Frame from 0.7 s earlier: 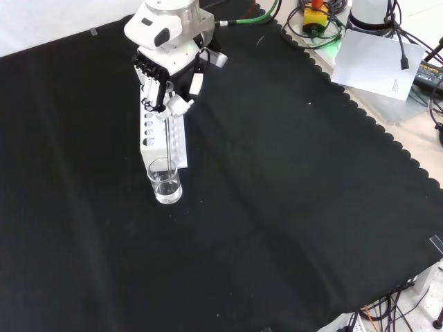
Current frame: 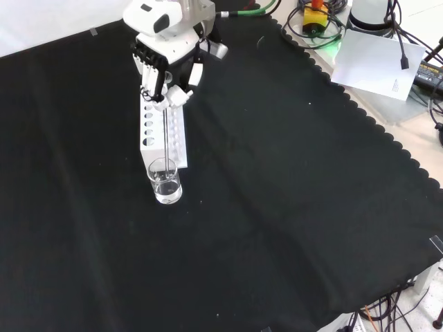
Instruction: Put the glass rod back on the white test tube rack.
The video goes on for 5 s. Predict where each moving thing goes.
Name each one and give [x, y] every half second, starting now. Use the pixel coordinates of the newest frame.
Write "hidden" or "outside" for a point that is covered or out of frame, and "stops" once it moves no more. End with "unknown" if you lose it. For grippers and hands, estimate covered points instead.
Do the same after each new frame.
glass rod: [166, 141] [162, 116] [157, 90] [155, 69] [161, 65] [162, 73] [160, 79] [158, 84] [156, 88] [158, 100] [159, 106]
robot's hand: [166, 97] [165, 69] [153, 38] [156, 17] [163, 12] [163, 24] [160, 32] [156, 37] [153, 38] [155, 56] [156, 62]

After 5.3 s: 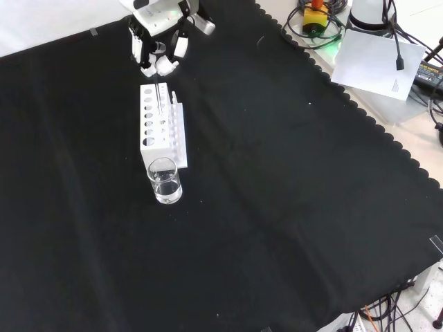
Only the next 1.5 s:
robot's hand: [156, 64] [152, 69] [152, 72] [148, 70]

